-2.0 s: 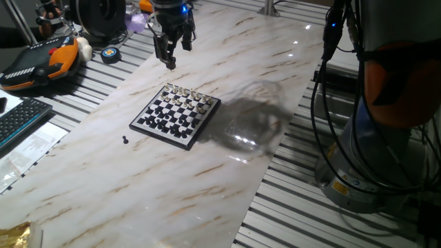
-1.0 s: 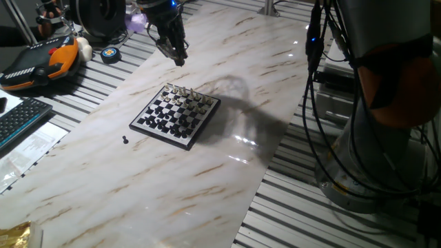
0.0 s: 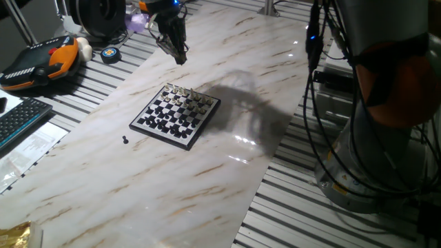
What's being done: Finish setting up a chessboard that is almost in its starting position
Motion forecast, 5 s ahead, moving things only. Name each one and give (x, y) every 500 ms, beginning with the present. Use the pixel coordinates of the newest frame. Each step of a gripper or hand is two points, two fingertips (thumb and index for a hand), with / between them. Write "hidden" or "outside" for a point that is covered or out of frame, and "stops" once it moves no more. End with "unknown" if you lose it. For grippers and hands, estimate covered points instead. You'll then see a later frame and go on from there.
gripper: (181, 62)/(181, 62) (175, 68)/(175, 68) (152, 82)/(152, 82) (142, 106)/(142, 106) (140, 113)/(140, 113) (137, 114)/(137, 114) (121, 123)/(122, 122) (116, 135)/(121, 128) (117, 140)/(123, 133) (121, 143)/(126, 136) (123, 142)/(127, 137)

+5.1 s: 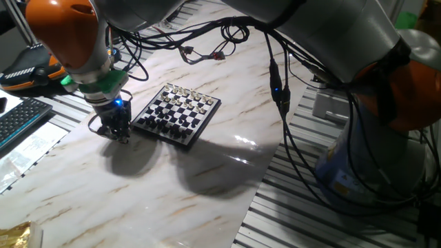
black chess piece: (125, 140) (127, 132) (130, 125) (133, 122) (137, 118) stops
gripper: (123, 142)/(127, 137) (125, 135)/(126, 134) (127, 119)/(128, 118) (132, 117)/(133, 115) (138, 117)/(139, 115) (140, 118)/(141, 117) stops

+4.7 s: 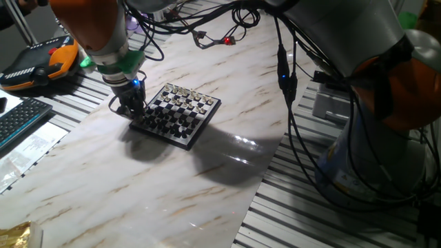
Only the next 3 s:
human hand: outside outside outside outside (8, 100)/(11, 110) (13, 101)/(21, 110) outside
gripper: (140, 120)/(142, 117) (138, 121)/(142, 114) (134, 110)/(136, 107) (137, 104)/(137, 104) stops

